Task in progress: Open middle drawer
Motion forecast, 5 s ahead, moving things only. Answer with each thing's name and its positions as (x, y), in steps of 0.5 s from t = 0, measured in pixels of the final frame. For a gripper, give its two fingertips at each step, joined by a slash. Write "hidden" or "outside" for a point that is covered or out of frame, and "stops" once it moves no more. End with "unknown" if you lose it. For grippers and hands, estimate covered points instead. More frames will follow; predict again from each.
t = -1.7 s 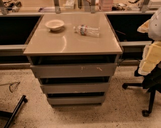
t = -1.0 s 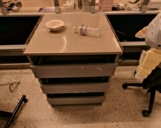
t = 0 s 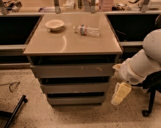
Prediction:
robot gripper: (113, 67)/(114, 104) (107, 75)/(107, 107) (104, 80)/(101, 108) (102, 81)/(97, 107) (99, 79)/(94, 103) (96, 76)/(90, 98) (96, 76)/(90, 98) (94, 77)/(88, 99) (92, 78)/(85, 100) (90, 79)/(83, 101) (89, 79)/(82, 100)

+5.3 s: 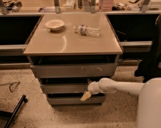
robot gripper: (88, 80)/(81, 100) (87, 80)/(82, 102) (87, 81)/(81, 103) (88, 82)/(82, 104) (88, 88)/(82, 111) (88, 97)/(82, 121) (88, 100)/(83, 124) (89, 95)/(82, 119) (90, 90)/(82, 113) (90, 87)/(82, 109) (89, 83)/(81, 106)

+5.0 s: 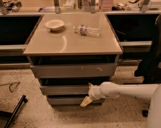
grey drawer: (75, 87) (75, 87) (75, 87) (75, 87) (75, 87) (75, 87) (75, 88) (75, 89) (75, 89) (75, 90) (75, 91)
robot gripper: (89, 83)/(81, 106) (88, 83)/(80, 104) (86, 81)/(79, 103) (86, 81)/(79, 103) (86, 82)/(79, 104) (86, 82)/(79, 105) (86, 83)/(78, 105) (85, 84)/(78, 106) (85, 85)/(77, 107) (83, 87)/(76, 109) (83, 90)/(75, 114)

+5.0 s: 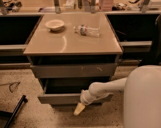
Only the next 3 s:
grey drawer: (75, 91) (75, 92) (75, 93) (75, 95) (75, 96) (75, 98) (75, 99)
robot gripper: (83, 90)/(75, 114) (83, 91)/(75, 116) (83, 93)/(76, 119) (83, 96)/(76, 122) (84, 99)/(76, 126) (85, 102)/(76, 127) (86, 104)/(76, 127)

